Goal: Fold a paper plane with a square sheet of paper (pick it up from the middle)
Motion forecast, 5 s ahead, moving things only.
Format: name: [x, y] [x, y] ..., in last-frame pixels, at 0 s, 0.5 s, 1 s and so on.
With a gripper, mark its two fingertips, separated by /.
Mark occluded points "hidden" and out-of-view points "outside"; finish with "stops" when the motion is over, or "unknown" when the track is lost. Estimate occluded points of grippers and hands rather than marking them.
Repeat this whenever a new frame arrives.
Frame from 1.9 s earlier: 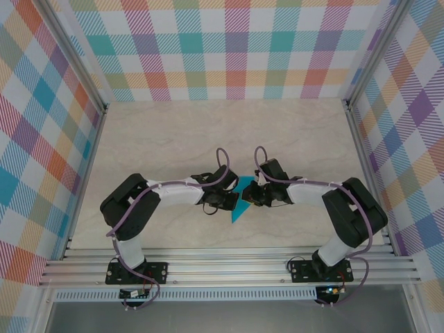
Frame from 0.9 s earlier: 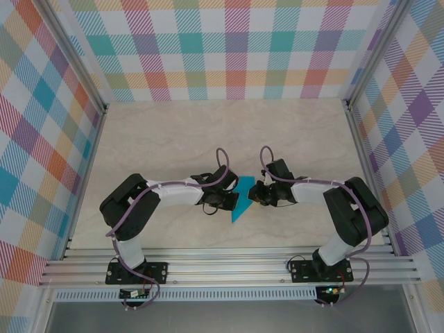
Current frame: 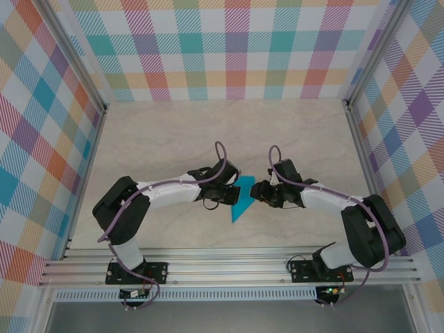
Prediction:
robot's left gripper: [235, 198]/[235, 198] [233, 200]/[233, 200] [233, 201]/[233, 201] [224, 203]/[228, 204] [218, 205]/[224, 206] [229, 212]/[237, 216] [234, 213]/[243, 219] [231, 211]/[239, 216] [231, 214]/[236, 217] [229, 211]/[237, 216] [225, 206]/[237, 213]
robot's right gripper: [251, 195]/[259, 199] [248, 197]/[256, 201] [245, 197]/[249, 199] [246, 197]/[247, 198] [246, 204]/[247, 204] [246, 202]/[248, 204] [246, 203]/[249, 205] [246, 202]/[248, 204] [244, 200]/[249, 203] [244, 195]/[249, 197] [244, 195]/[246, 196]

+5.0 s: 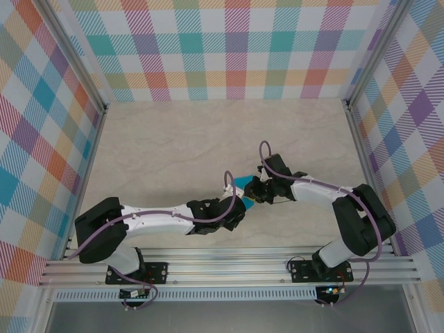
robot's left gripper: [225, 206]/[237, 213] [230, 211]/[238, 216] [231, 213]/[235, 215] [230, 212]/[235, 215] [229, 213]/[234, 216] [223, 212]/[234, 217] [223, 210]/[226, 211] [227, 213]/[228, 214] [228, 213]/[229, 214] [231, 213]/[238, 216] [232, 210]/[237, 212]
robot's right gripper: [244, 195]/[246, 196] [242, 194]/[244, 195] [243, 195]/[245, 196] [242, 195]/[246, 197] [239, 196]/[245, 199] [239, 197]/[242, 199] [236, 199]/[241, 201] [235, 201]/[240, 204] [238, 204]/[240, 205] stops

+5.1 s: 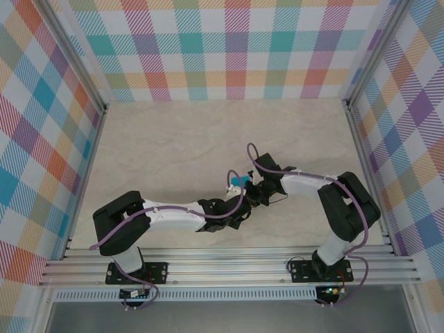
robot's right gripper: [239, 203]/[240, 203] [239, 203]/[240, 204] [237, 201]/[240, 203] [238, 201]/[243, 203] [239, 198]/[240, 199] [238, 198]/[240, 199] [238, 198]/[243, 200] [237, 191]/[247, 195] [241, 197]/[245, 199] [234, 198]/[237, 200] [232, 196]/[235, 197]

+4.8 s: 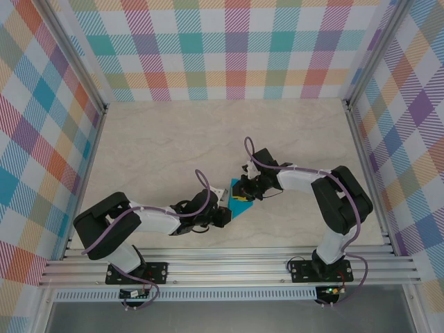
robot's left gripper: [229, 214]/[231, 214] [227, 214]/[230, 215] [228, 215]/[228, 215] [229, 214]/[229, 214] [227, 214]/[229, 214] [226, 215]/[226, 215] [226, 215]/[226, 215] [226, 215]/[226, 215] [226, 215]/[226, 215] [224, 215]/[225, 215] [227, 205]/[228, 205]

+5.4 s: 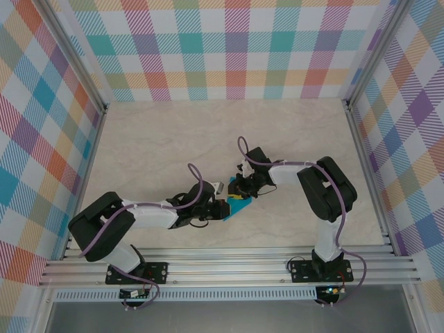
robot's left gripper: [229, 210]/[230, 210] [230, 217]/[231, 217] [227, 219]/[228, 219] [230, 210]/[232, 210] [230, 213]/[232, 213] stops
robot's right gripper: [228, 195]/[230, 197] [228, 196]/[230, 197] [228, 196]/[230, 197] [228, 196]/[230, 197] [228, 196]/[230, 197] [231, 191]/[234, 192] [233, 196]/[236, 197] [234, 199]/[236, 200] [239, 187]/[241, 188] [243, 177]/[245, 179] [248, 168]/[251, 170]

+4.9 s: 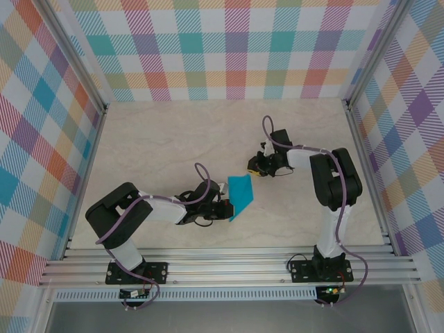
robot's left gripper: [233, 214]/[233, 214] [233, 213]/[233, 213] [234, 213]/[234, 213] [234, 218]/[234, 218] [233, 224]/[234, 224] [234, 227]/[235, 227] [223, 238]/[224, 238] [232, 199]/[234, 199] [232, 203]/[234, 203] [228, 205]/[231, 205] [226, 202]/[230, 202]
robot's right gripper: [247, 169]/[250, 171] [240, 176]/[243, 177] [235, 191]/[237, 193] [234, 193]/[236, 194] [234, 193]/[236, 194] [234, 193]/[236, 194] [235, 192]/[238, 193] [243, 187]/[251, 190] [246, 196]/[255, 200] [242, 203]/[251, 208] [245, 202]/[253, 207]

